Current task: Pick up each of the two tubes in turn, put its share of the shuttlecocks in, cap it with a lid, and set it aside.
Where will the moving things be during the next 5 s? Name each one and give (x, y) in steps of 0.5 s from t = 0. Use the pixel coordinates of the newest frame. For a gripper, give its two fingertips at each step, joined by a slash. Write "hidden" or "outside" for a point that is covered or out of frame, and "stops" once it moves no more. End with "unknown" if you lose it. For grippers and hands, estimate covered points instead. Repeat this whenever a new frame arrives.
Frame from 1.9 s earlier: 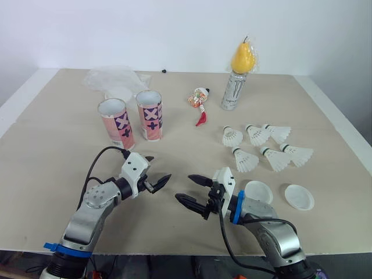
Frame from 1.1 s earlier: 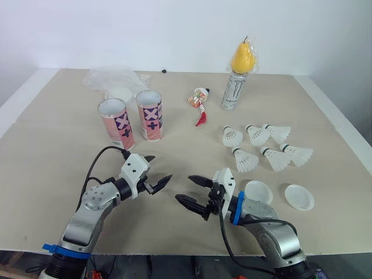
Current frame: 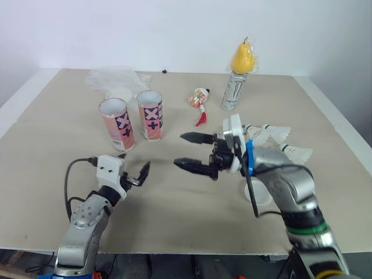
pink patterned tube: (117, 124) (117, 124) (118, 122) (119, 121) (120, 120) (120, 120) (113, 119) (142, 140) (182, 151) (190, 151) (191, 151)
left gripper: (126, 153)/(150, 162) (113, 143)/(137, 150) (111, 139)/(134, 146) (111, 135)/(134, 141) (117, 131)/(140, 138) (116, 130)/(139, 137) (111, 130)/(133, 135) (137, 149)/(151, 161) (174, 158)/(176, 176) (178, 157)/(178, 174) (179, 158)/(180, 174)
right gripper: (180, 136)/(173, 162) (182, 129)/(178, 153) (181, 130)/(178, 155) (181, 130)/(179, 155) (184, 130)/(181, 155) (184, 131)/(181, 156) (184, 131)/(181, 156) (212, 136)/(199, 157) (249, 148)/(224, 157) (253, 163)/(227, 166) (251, 156)/(227, 159)

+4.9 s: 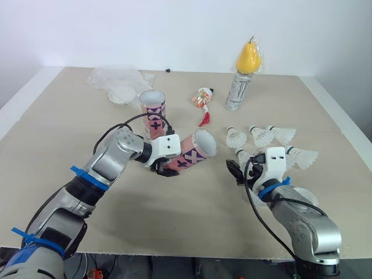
white shuttlecock: (248, 160) (248, 160) (246, 160) (235, 138) (223, 126) (211, 131) (206, 138) hidden hidden hidden hidden
white shuttlecock: (236, 138) (236, 138) (236, 138) (236, 138) (236, 138) (236, 138) (236, 138) (236, 138) (235, 137) (235, 135) (236, 124)
right gripper: (252, 157)/(227, 160) (251, 152)/(227, 155) (242, 154)/(238, 156) (230, 143)/(228, 146) (219, 137)/(217, 139) (211, 128)/(211, 144) (216, 119)/(212, 147) (236, 130)/(215, 139) (235, 132)/(215, 137) (231, 130)/(215, 134) (232, 121)/(221, 125)

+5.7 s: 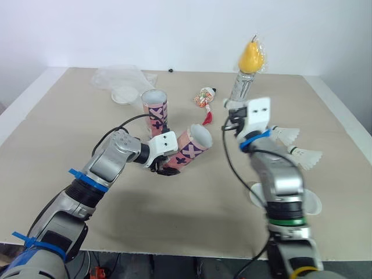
pink patterned tube: (188, 148) (189, 147) (190, 147) (193, 149) (196, 152) (200, 155) stops
white shuttlecock: (237, 109) (226, 117) (215, 125) hidden hidden hidden hidden hidden hidden hidden hidden
white shuttlecock: hidden hidden (285, 162) (285, 162) (285, 162) (285, 162) (285, 162) (285, 162) (285, 162) (283, 160) (277, 139)
left gripper: (177, 155)/(180, 172) (177, 155)/(181, 172) (178, 154)/(182, 172) (181, 157)/(184, 175) (184, 160)/(186, 178) (187, 163)/(189, 181) stops
right gripper: (232, 109)/(228, 112) (225, 121)/(223, 124) (218, 134)/(217, 136) (243, 142)/(233, 145) (276, 150)/(255, 153) (309, 158)/(276, 162) (301, 157)/(271, 161) (294, 156)/(266, 160) (287, 156)/(260, 159) (277, 155)/(270, 157) (268, 143)/(265, 145)

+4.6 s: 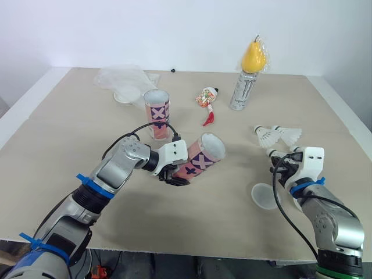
white shuttlecock: (283, 159) (269, 136) (237, 128) (223, 138) (213, 147) hidden hidden hidden (202, 146) (200, 148) (206, 156)
left gripper: (188, 165)/(191, 183) (188, 163)/(190, 181) (188, 161)/(190, 179) (188, 161)/(190, 179) (189, 161)/(190, 179) (191, 162)/(191, 181) (190, 163)/(190, 181) (190, 162)/(192, 180) (192, 161)/(196, 180) (201, 162)/(208, 181) (207, 168)/(212, 188)
right gripper: (275, 155)/(271, 157) (261, 141)/(258, 143) (233, 140)/(231, 143) (225, 142)/(224, 148) (227, 133)/(228, 146) (215, 142)/(216, 150) (199, 153)/(200, 156) (210, 143)/(210, 146) (236, 125)/(236, 128) (257, 162)/(256, 165) (272, 170)/(266, 189)

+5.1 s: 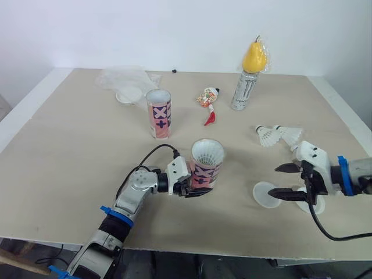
pink patterned tube: (206, 165) (208, 170) stops
white shuttlecock: (207, 158) (209, 163) (210, 163) (211, 164) (212, 164) hidden hidden hidden hidden hidden hidden
round white plastic lid: (267, 195) (267, 195) (267, 196) (264, 180) (247, 150) (223, 155) (216, 156) stops
left gripper: (208, 169)/(212, 189) (209, 174)/(214, 195) stops
right gripper: (274, 170)/(267, 192) (270, 173)/(264, 193) (266, 180)/(263, 190) (260, 167)/(259, 170) (241, 132)/(240, 137) (214, 139)/(215, 143) (206, 141)/(207, 146) (209, 132)/(210, 142) (216, 105)/(217, 125) (207, 144)/(207, 148) (203, 154)/(204, 158)

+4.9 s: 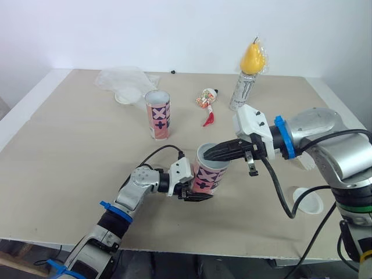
pink patterned tube: (210, 169) (210, 171) (208, 169) (206, 166) (203, 166) (201, 166) (199, 166) (197, 166) (205, 163) (230, 155) (350, 149)
round white plastic lid: (213, 156) (213, 158) (211, 155) (208, 152) (206, 151) (203, 151) (202, 152) (199, 151) (209, 147) (240, 136) hidden
left gripper: (210, 175)/(213, 196) (209, 177)/(212, 198) (207, 174)/(211, 195) (203, 170)/(208, 193) (195, 167)/(200, 194) (187, 166)/(192, 193) (183, 168)/(188, 195) (180, 169)/(184, 196) (178, 169)/(183, 195) (183, 169)/(187, 197) (200, 176)/(201, 207)
right gripper: (203, 154)/(204, 158) (203, 155)/(204, 159) (227, 157)/(227, 160) (239, 165)/(236, 177) (215, 173)/(210, 198) (203, 171)/(198, 196) (197, 170)/(189, 194) (190, 169)/(181, 192) (194, 168)/(184, 187) (213, 160)/(201, 175) (334, 147)/(312, 152)

